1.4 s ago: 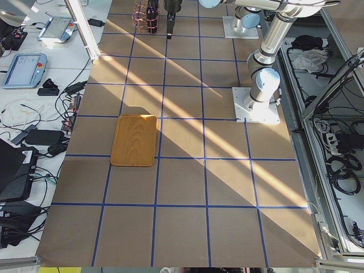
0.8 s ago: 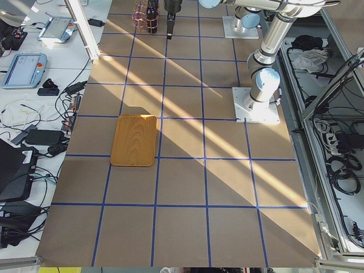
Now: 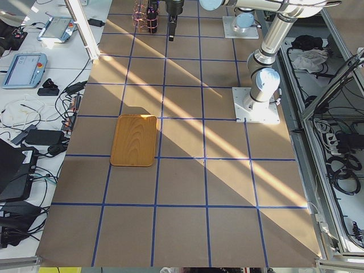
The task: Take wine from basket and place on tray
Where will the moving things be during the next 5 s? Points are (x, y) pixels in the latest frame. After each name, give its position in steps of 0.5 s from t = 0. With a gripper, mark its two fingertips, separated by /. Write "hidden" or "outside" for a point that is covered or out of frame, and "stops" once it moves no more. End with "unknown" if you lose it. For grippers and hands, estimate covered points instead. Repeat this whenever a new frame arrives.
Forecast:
dark wine bottle: (153, 13) (153, 13) (153, 13) (153, 12) (153, 10) (153, 8) (153, 2) (159, 14) (164, 29) (165, 39) (166, 47)
robot's right gripper: outside outside outside outside outside outside outside outside (165, 13)/(165, 10) (165, 27)/(166, 24) (170, 32)/(170, 29)

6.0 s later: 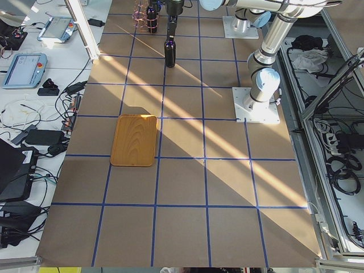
robot's left gripper: (171, 42)/(172, 30) (171, 42)/(172, 30) (171, 44)/(172, 32) (172, 44)/(172, 33) (174, 38)/(174, 27) (168, 31)/(169, 19) (165, 34)/(168, 22) (165, 42)/(168, 31) (167, 46)/(170, 37) stops
robot's right gripper: (172, 36)/(172, 33) (172, 37)/(172, 32) (172, 26)/(173, 18) (169, 3)/outside outside outside outside outside outside outside outside

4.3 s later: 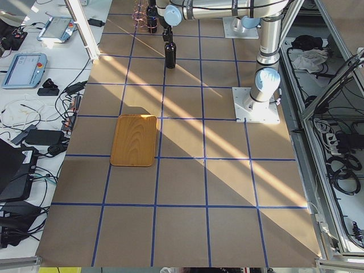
dark wine bottle: (170, 53) (170, 53) (169, 52) (166, 49) (157, 58) (147, 72) (144, 95) (140, 111) (136, 126) (133, 129) (131, 129)
robot's left gripper: (169, 45)/(170, 38) (169, 44)/(171, 38) (169, 43)/(170, 39) (167, 40)/(168, 36) (156, 39)/(157, 35) (145, 60)/(146, 55) (141, 86)/(143, 80) (136, 106)/(139, 100) (132, 119)/(134, 113) (129, 121)/(131, 116) (128, 121)/(130, 116)

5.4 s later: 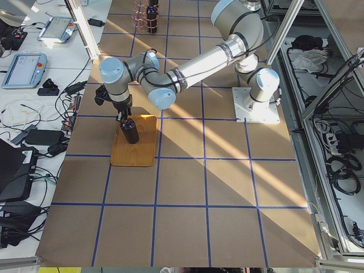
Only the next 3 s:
robot's left gripper: (127, 122)/(130, 116) (130, 116)/(135, 101) (147, 88)/(151, 73) (159, 50)/(161, 37) (167, 37)/(168, 25) (169, 31)/(171, 20) (168, 34)/(169, 22)

